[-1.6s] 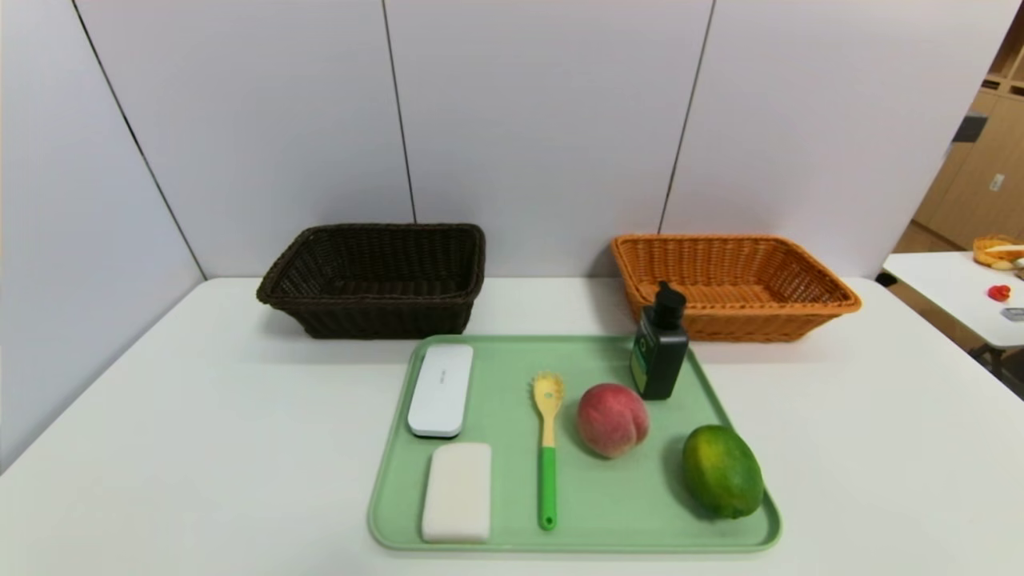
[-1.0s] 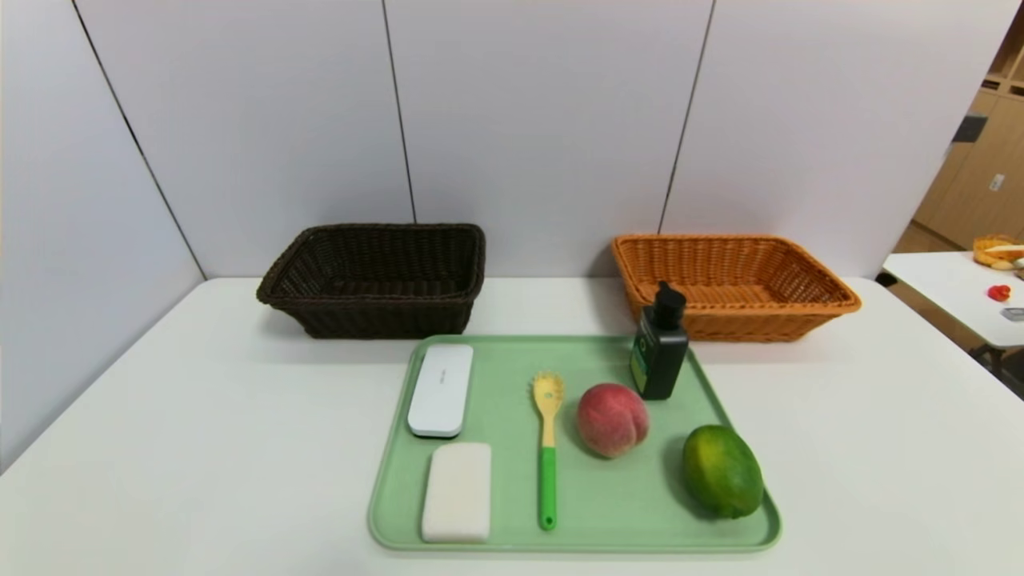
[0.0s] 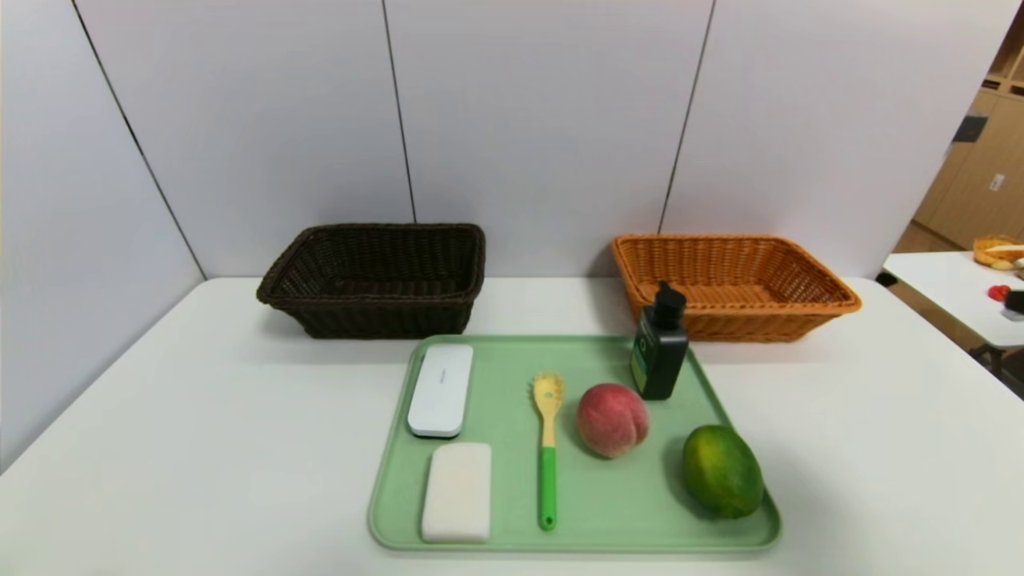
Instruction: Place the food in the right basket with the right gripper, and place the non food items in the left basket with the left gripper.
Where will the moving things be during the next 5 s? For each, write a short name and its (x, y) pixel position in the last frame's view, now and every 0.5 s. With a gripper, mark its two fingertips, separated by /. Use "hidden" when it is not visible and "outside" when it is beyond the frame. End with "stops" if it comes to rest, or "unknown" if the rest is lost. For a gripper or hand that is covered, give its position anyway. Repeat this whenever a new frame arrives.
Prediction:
green lime: (722, 470) (722, 470) (722, 470) (722, 470) (723, 472) (729, 464) (735, 409) (749, 318) (761, 192) (730, 240) (712, 278)
robot's left gripper: outside (67, 343)/(171, 325) (210, 337)/(300, 324) (229, 334)/(315, 320) (227, 342)/(314, 329) (222, 348)/(310, 336) (219, 353)/(306, 340) (224, 350)/(309, 337) (234, 339)/(318, 326) (241, 345)/(324, 334) (249, 349)/(331, 339)
robot's right gripper: (1013, 313)/outside (742, 381)/(845, 407) (696, 441)/(802, 456) (690, 458)/(793, 471) (683, 469)/(786, 480) (698, 473)/(760, 479) (700, 468)/(758, 474) (719, 303)/(770, 319) (750, 178)/(789, 194) (718, 230)/(750, 241) (710, 238)/(758, 253)

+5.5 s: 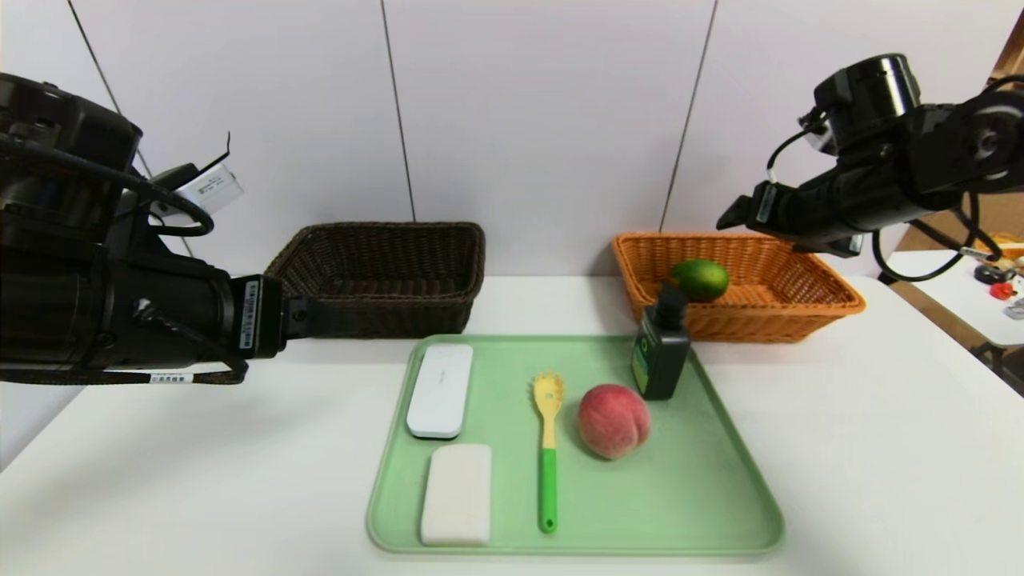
robot's left gripper: (265, 334)/(347, 325) (275, 341)/(357, 334) (288, 359)/(370, 356) (287, 365)/(369, 363) (291, 371)/(373, 371) (296, 375)/(378, 376) (298, 376)/(380, 378) (298, 382)/(380, 385) stops
robot's right gripper: (727, 227)/(794, 246) (737, 296)/(833, 343) (723, 340)/(831, 393) (672, 353)/(768, 354) (656, 344)/(747, 344) (643, 363)/(730, 363) (632, 357)/(714, 361) (629, 364)/(709, 366) (621, 351)/(697, 356) (616, 352)/(690, 357) (628, 345)/(683, 348)

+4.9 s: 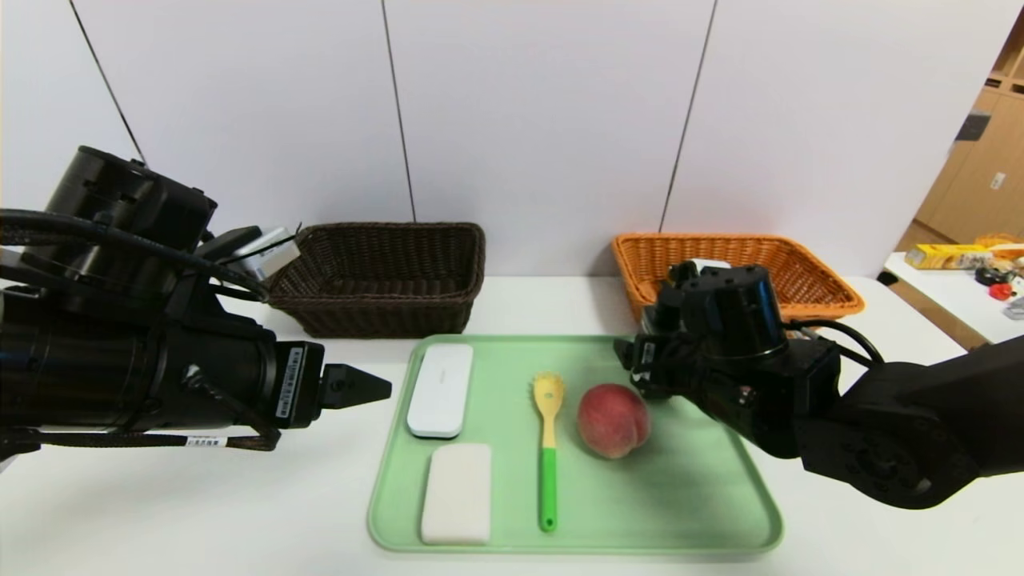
black pump bottle: (659, 342) (657, 338) (642, 309) (577, 238) (512, 166) (481, 183) (462, 196) (450, 216) (386, 258) (365, 270) (365, 270)
robot's left gripper: (299, 386)/(381, 390) (298, 393)/(380, 397) (298, 393)/(380, 397) (295, 383)/(378, 383) (287, 329)/(374, 310) (303, 294)/(388, 266) (313, 276)/(399, 251) (300, 277)/(389, 252) (299, 279)/(389, 254) (307, 284)/(398, 263) (341, 303)/(433, 288)
robot's right gripper: (625, 346)/(688, 350) (642, 346)/(666, 347) (651, 319)/(677, 321) (618, 189)/(644, 195) (503, 167)/(528, 171) (459, 183)/(483, 185) (453, 196)/(475, 197) (439, 221)/(462, 221) (423, 229)/(469, 228) (444, 147)/(511, 154) (575, 276)/(658, 274)

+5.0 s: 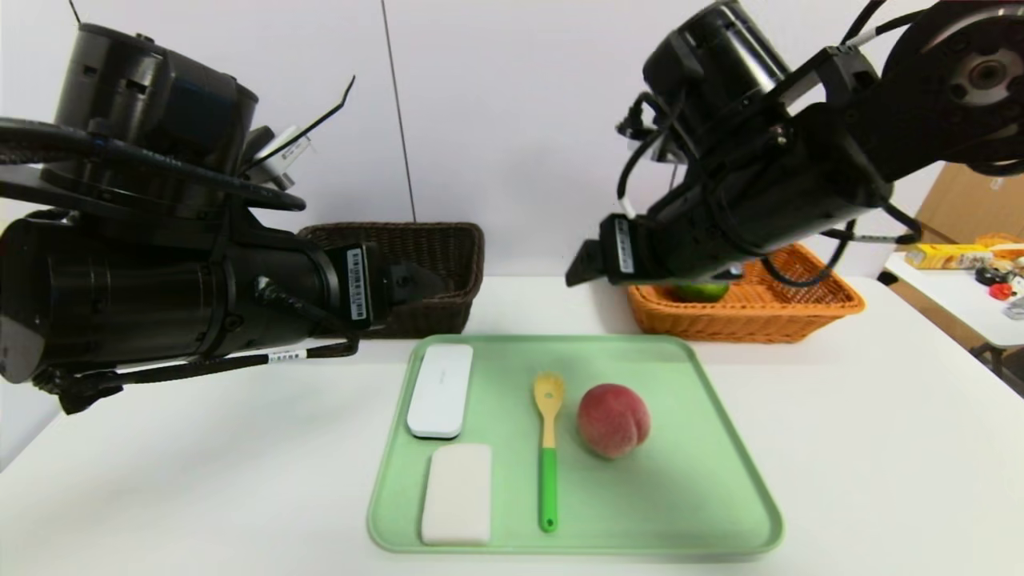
pink peach: (613, 421) (613, 421) (613, 421) (613, 421) (614, 421) (623, 392) (660, 255) (765, 209) (784, 249) (766, 279) (747, 296)
robot's left gripper: (341, 303)/(433, 288) (345, 318)/(436, 305) (344, 326)/(435, 315) (346, 330)/(437, 319) (348, 331)/(438, 321) (349, 332)/(439, 322) (351, 336)/(441, 327) (353, 338)/(442, 328) (350, 340)/(440, 330) (348, 340)/(438, 329) (351, 353)/(445, 348)
robot's right gripper: (575, 276)/(658, 274) (601, 361)/(691, 358) (591, 395)/(677, 387) (582, 419)/(665, 409) (586, 429)/(655, 420) (592, 424)/(647, 418) (631, 253)/(684, 256) (749, 207)/(801, 213) (764, 254)/(810, 262) (750, 258)/(808, 270) (761, 224)/(830, 236)

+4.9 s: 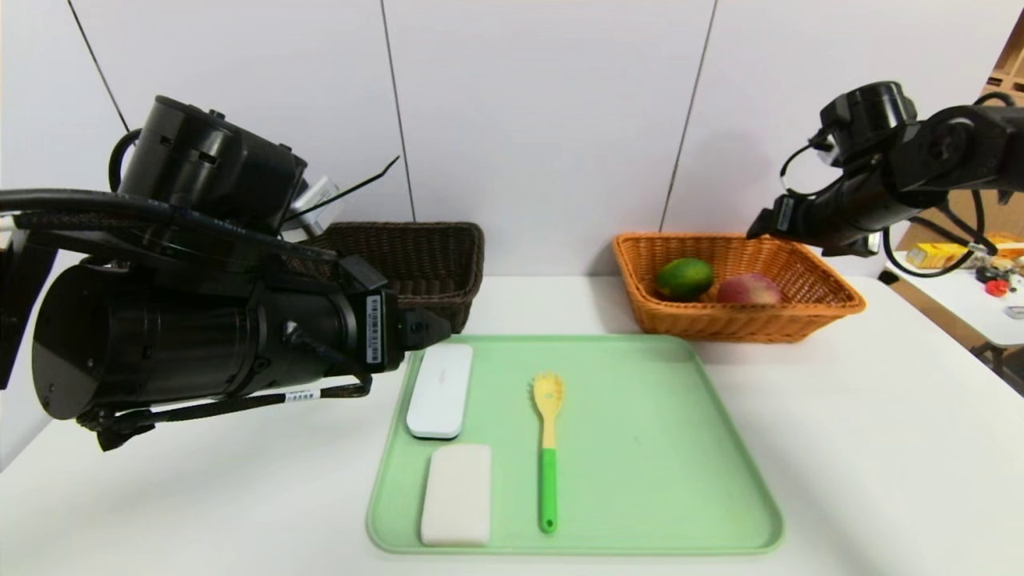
white sponge block: (458, 493) (458, 493) (458, 493) (458, 493) (458, 493) (458, 493) (458, 493) (458, 493) (458, 493) (463, 490) (515, 456)
robot's left gripper: (350, 340)/(441, 332) (326, 390)/(433, 398) (374, 453)/(485, 466) (389, 476)/(496, 484) (400, 482)/(505, 488) (413, 492)/(514, 497) (417, 492)/(514, 496) (417, 492)/(512, 496) (426, 491)/(497, 494) (440, 497)/(494, 497) (491, 453)/(547, 449)
robot's right gripper: (756, 237)/(821, 251) (780, 260)/(862, 272) (801, 262)/(886, 263) (791, 248)/(881, 246) (806, 262)/(902, 262) (814, 283)/(910, 282) (817, 299)/(914, 297) (821, 311)/(918, 308) (822, 318)/(919, 314) (827, 321)/(925, 317) (833, 331)/(932, 326)

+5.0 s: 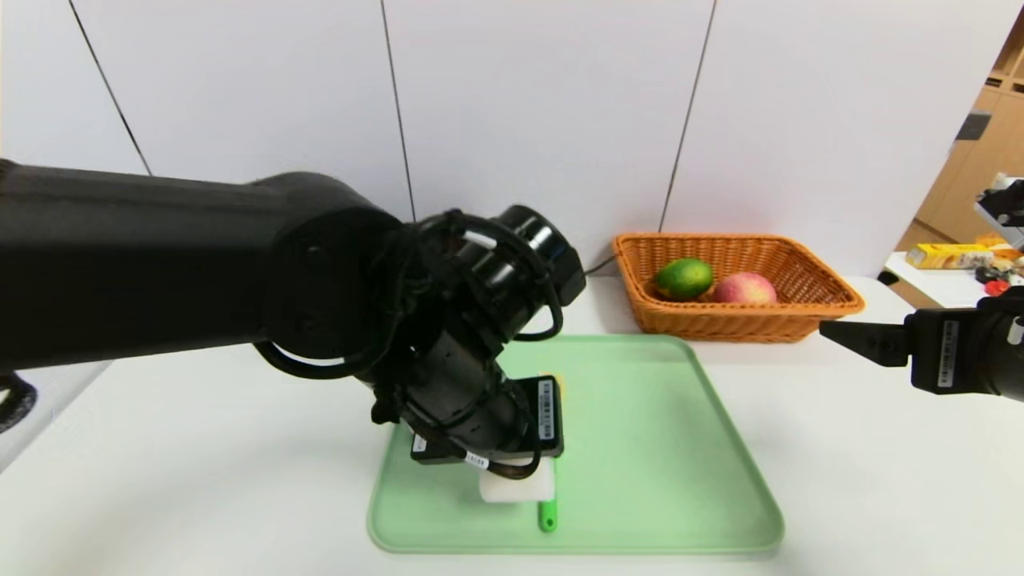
white sponge block: (515, 456) (471, 287) (434, 253) (416, 247) (423, 275) (412, 289) (411, 290) hidden hidden hidden hidden
robot's left gripper: (491, 453)/(547, 449) (450, 280)/(499, 258) (402, 232)/(440, 210) (404, 247)/(436, 227) (400, 272)/(437, 253) (393, 258)/(443, 231) (371, 267)/(452, 259) (369, 331)/(456, 338) (403, 371)/(486, 376) (405, 386)/(484, 393) (412, 382)/(489, 388)
robot's right gripper: (833, 331)/(932, 326) (836, 333)/(935, 328) (836, 335)/(935, 330) (833, 343)/(931, 337) (831, 347)/(928, 341) (832, 354)/(929, 347) (827, 367)/(923, 358) (824, 374)/(920, 364) (824, 381)/(920, 371) (824, 384)/(920, 374) (824, 393)/(919, 381)

